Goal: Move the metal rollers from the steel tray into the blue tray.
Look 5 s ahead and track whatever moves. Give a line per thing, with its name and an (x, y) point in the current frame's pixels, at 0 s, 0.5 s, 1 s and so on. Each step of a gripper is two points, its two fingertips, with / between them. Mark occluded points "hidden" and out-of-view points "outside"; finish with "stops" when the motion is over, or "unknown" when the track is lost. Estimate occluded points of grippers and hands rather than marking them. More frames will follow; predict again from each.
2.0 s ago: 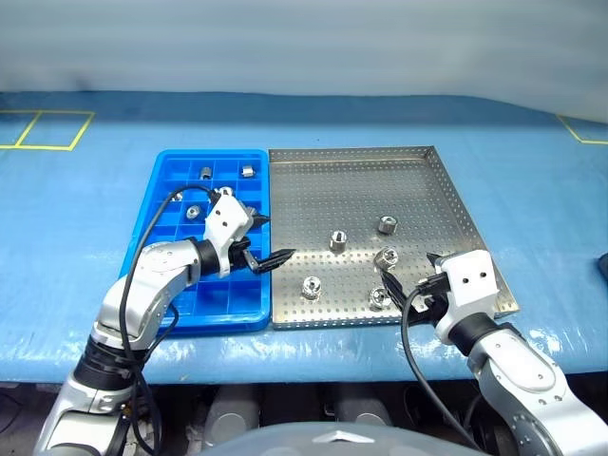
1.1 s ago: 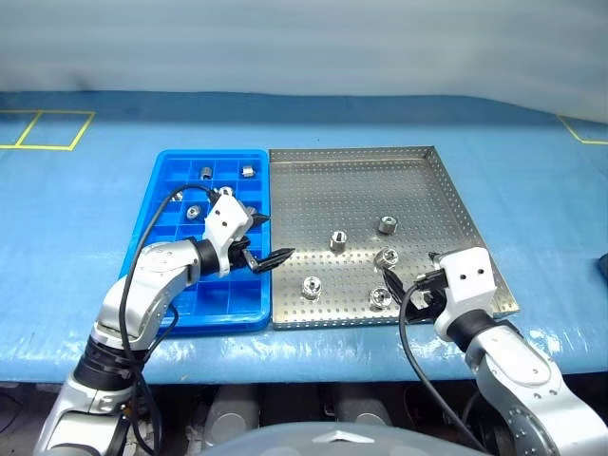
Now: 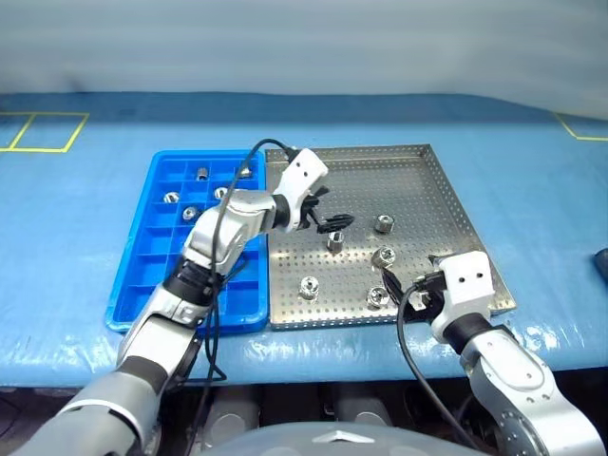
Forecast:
metal roller: (335, 241) (333, 241) (333, 242) (313, 174) (211, 198) hidden hidden hidden (162, 240) stops
metal roller: (309, 288) (306, 287) (307, 287) (308, 287) (321, 289) hidden hidden hidden (310, 287) (307, 287) (324, 263)
metal roller: (384, 257) (380, 256) (381, 256) (383, 257) (403, 265) (408, 268) (409, 269) (400, 265) (387, 259) (382, 257) (382, 256)
metal roller: (385, 223) (380, 222) (381, 223) (383, 223) (407, 233) (412, 235) (413, 236) (403, 231) (389, 226) (382, 224) (382, 223)
metal roller: hidden (443, 277) (445, 278) hidden (467, 296) (473, 300) (474, 301) hidden hidden hidden hidden
metal roller: (377, 297) (375, 295) (375, 296) (376, 297) (391, 307) hidden hidden hidden (379, 298) stops
left gripper: (330, 189)/(355, 218) (334, 226)/(354, 245) (333, 234)/(348, 249) (312, 168)/(333, 176) (203, 195)/(225, 197) (182, 199)/(216, 199) (174, 198)/(224, 197) (241, 214)/(269, 230) (314, 254)/(312, 292) (317, 274)/(312, 306) (330, 253)/(332, 279)
right gripper: (382, 268)/(428, 256) (390, 271)/(440, 263) (390, 267)/(440, 258) (356, 251)/(401, 233) (287, 254)/(319, 220) (286, 258)/(316, 225) (290, 261)/(320, 229) (318, 269)/(355, 243) (348, 281)/(390, 262) (354, 283)/(397, 268) (348, 269)/(393, 251)

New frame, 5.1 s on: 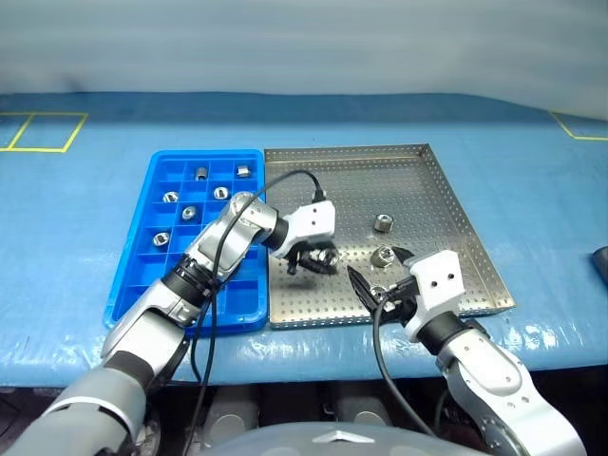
metal roller: (161, 239) hidden hidden (198, 224) (199, 225) hidden (158, 244) (149, 249) (146, 252) (155, 247) (147, 251)
metal roller: (328, 257) (266, 202) (221, 215) (213, 245) (215, 255) hidden (182, 273) (172, 274) (168, 277) (175, 274) (168, 277)
metal roller: (383, 256) (392, 260) (405, 266) (413, 272) (415, 273) hidden (381, 257) (374, 254) (371, 253) (377, 256) (373, 253)
metal roller: (383, 223) (393, 227) (408, 233) (417, 238) (417, 238) (402, 231) (381, 224) (373, 221) (370, 219) (377, 221) hidden
metal roller: hidden (464, 294) (468, 298) (476, 305) (477, 305) (463, 294) (446, 279) (439, 274) hidden (440, 276) (433, 272)
left gripper: (333, 247)/(337, 272) (263, 191)/(284, 203) (213, 206)/(239, 211) (203, 238)/(229, 241) (201, 218)/(249, 226) (301, 181)/(333, 208) (363, 198)/(389, 222) (364, 197)/(387, 217) (378, 169)/(410, 191) (374, 213)/(399, 246) (385, 236)/(400, 267)
right gripper: (347, 265)/(391, 247) (305, 259)/(341, 228) (275, 265)/(304, 227) (262, 275)/(287, 233) (275, 277)/(303, 239) (330, 273)/(369, 249) (348, 274)/(392, 257) (345, 276)/(390, 259) (347, 276)/(393, 260) (366, 293)/(410, 278) (372, 292)/(419, 280)

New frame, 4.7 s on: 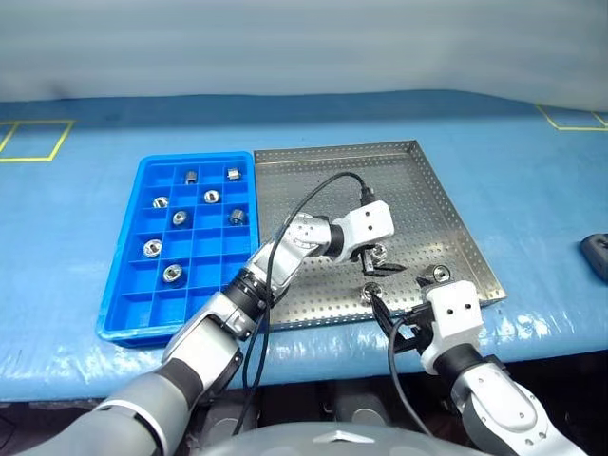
metal roller: (152, 248) (144, 253) (139, 256) (143, 254) hidden (218, 220) (232, 217) (242, 215) (222, 221) (191, 232) (167, 241)
metal roller: (173, 275) (165, 279) (161, 281) (164, 279) (189, 267) (219, 253) (243, 245) (251, 243) hidden hidden (186, 268)
metal roller: (376, 254) (370, 252) (366, 251) (357, 204) (283, 189) (203, 229) (190, 246) (203, 250) (191, 267) (164, 288) (143, 303)
metal roller: hidden hidden hidden (369, 219) (392, 227) (426, 242) (455, 259) (465, 265) (445, 255) (413, 239) (391, 226)
metal roller: (437, 275) (430, 270) (426, 268) hidden (468, 296) (485, 312) (510, 338) (518, 347) (502, 331) (475, 305) hidden
metal roller: (371, 293) (365, 290) (361, 289) (365, 291) (382, 301) hidden hidden hidden hidden hidden (383, 302)
left gripper: (389, 234)/(407, 268) (381, 238)/(395, 266) (373, 241)/(385, 261) (362, 192)/(380, 209) (281, 177)/(306, 190) (197, 219)/(221, 224) (182, 237)/(207, 239) (196, 240)/(222, 242) (223, 231)/(252, 240) (261, 212)/(293, 232) (295, 209)/(328, 239)
right gripper: (371, 293)/(416, 277) (373, 292)/(422, 281) (374, 287)/(424, 279) (355, 272)/(401, 254) (315, 263)/(350, 233) (278, 274)/(301, 234) (264, 282)/(284, 239) (264, 279)/(287, 238) (296, 263)/(332, 235) (347, 240)/(403, 232) (382, 221)/(449, 227)

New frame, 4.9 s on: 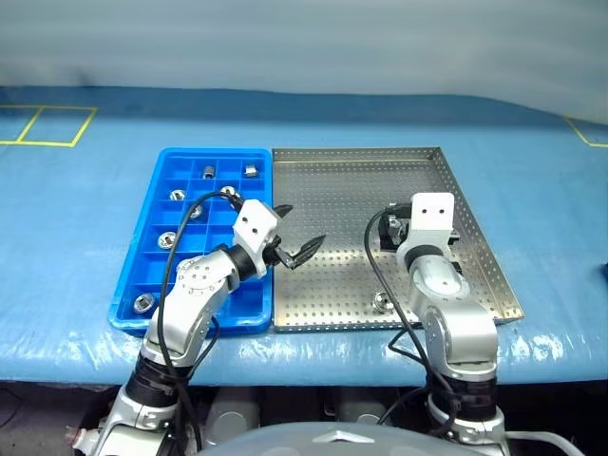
metal roller: (167, 240) (166, 241) (165, 242) (172, 239) (191, 231) (209, 224) hidden hidden (160, 245) stops
metal roller: (186, 268) (185, 269) (184, 271) hidden hidden (224, 253) hidden hidden (181, 274) stops
metal roller: (143, 303) (143, 304) (142, 306) (149, 301) (156, 295) hidden (174, 283) (159, 294) (138, 309) stops
metal roller: (391, 226) (389, 226) (386, 225) (343, 207) (285, 197) (265, 222) hidden hidden (219, 242) stops
metal roller: hidden hidden (452, 285) (458, 291) (475, 305) (492, 320) (490, 318) (470, 299) (448, 280) stops
metal roller: (383, 302) (382, 302) (382, 301) hidden hidden (418, 323) hidden hidden (378, 299) stops
left gripper: (293, 206)/(326, 236) (303, 221)/(334, 252) (312, 236)/(343, 268) (277, 230)/(312, 254) (230, 225)/(270, 243) (219, 228)/(260, 249) (244, 219)/(283, 241) (282, 222)/(317, 250) (316, 236)/(345, 271) (327, 246)/(356, 283) (328, 248)/(357, 283)
right gripper: (383, 220)/(454, 228) (379, 223)/(429, 224) (375, 226)/(403, 220) (331, 209)/(352, 199) (273, 200)/(291, 185) (250, 222)/(270, 205) (283, 208)/(317, 192) (355, 218)/(400, 208) (420, 258)/(468, 256) (423, 275)/(467, 271) (419, 277)/(461, 271)

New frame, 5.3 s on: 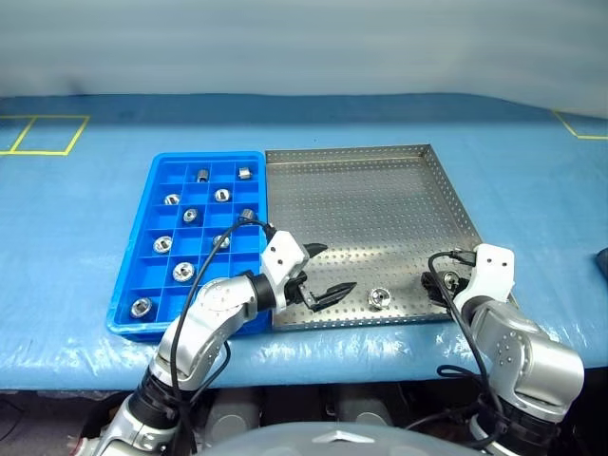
metal roller: (162, 244) (164, 244) (166, 243) hidden (206, 226) (211, 224) (209, 224) (180, 235) (173, 238) (176, 237) (180, 236)
metal roller: (183, 272) (185, 272) (186, 271) hidden (220, 255) (225, 254) (223, 254) (197, 264) (192, 267) (194, 266) (197, 264)
metal roller: (141, 308) (142, 306) (146, 303) (158, 294) hidden hidden hidden (158, 295) (154, 299) (156, 298) (160, 296)
metal roller: (221, 242) (223, 242) (227, 241) (239, 237) (259, 233) (264, 232) (262, 232) (237, 237) (230, 238) (233, 238) (237, 238)
metal roller: (449, 281) (445, 276) (401, 247) (323, 216) (280, 233) (288, 246) (282, 260) (263, 260) hidden (259, 261) (262, 261)
metal roller: (379, 298) (380, 298) (384, 301) (395, 308) hidden hidden (411, 321) (394, 306) (388, 303) (386, 296) (376, 261)
left gripper: (328, 247)/(357, 282) (323, 241)/(353, 276) (296, 227)/(330, 256) (237, 218)/(276, 238) (215, 244)/(255, 267) (230, 253)/(265, 279) (245, 248)/(282, 278) (280, 247)/(308, 282) (292, 255)/(318, 292) (287, 257)/(314, 294) (271, 252)/(300, 284)
right gripper: (423, 275)/(460, 272) (428, 276)/(457, 266) (387, 249)/(412, 235) (311, 222)/(332, 205) (269, 239)/(290, 221) (275, 252)/(297, 235) (286, 250)/(316, 230) (352, 261)/(392, 246) (364, 293)/(400, 285) (370, 298)/(396, 283) (360, 266)/(382, 247)

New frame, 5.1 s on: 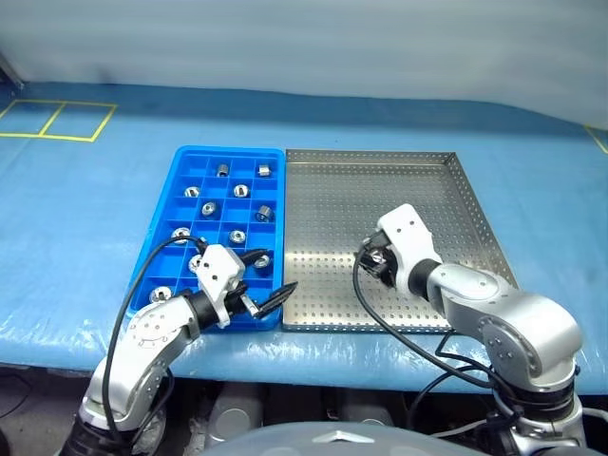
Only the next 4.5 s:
metal roller: (181, 236) (203, 228) (236, 218) (257, 213) (262, 212) (252, 214) (229, 219) (175, 238) stops
metal roller: (198, 264) hidden (247, 247) (267, 243) (271, 242) (262, 244) (241, 248) hidden hidden hidden
metal roller: (161, 295) (180, 284) (208, 269) (228, 260) (232, 259) (231, 259) hidden hidden hidden hidden
metal roller: (237, 237) (257, 233) (274, 230) hidden (310, 229) (301, 229) (281, 230) (241, 236) (233, 238) (235, 238)
metal roller: (262, 261) (270, 260) hidden hidden hidden hidden (300, 259) (265, 262) (257, 263) (259, 263)
metal roller: (373, 254) (299, 240) (264, 254) (272, 270) (287, 273) (275, 282) (257, 285) (224, 297) (218, 300) (220, 300)
left gripper: (268, 251)/(297, 282) (224, 249)/(260, 275) (201, 260)/(240, 285) (209, 259)/(247, 286) (227, 253)/(263, 283) (233, 243)/(268, 274) (241, 219)/(272, 252) (254, 215)/(282, 248) (258, 218)/(284, 252) (257, 221)/(283, 254)
right gripper: (358, 259)/(379, 239) (281, 247)/(302, 227) (246, 262)/(265, 241) (255, 279)/(273, 257) (272, 282)/(288, 260) (276, 275)/(301, 243) (303, 251)/(335, 225) (318, 249)/(355, 225) stops

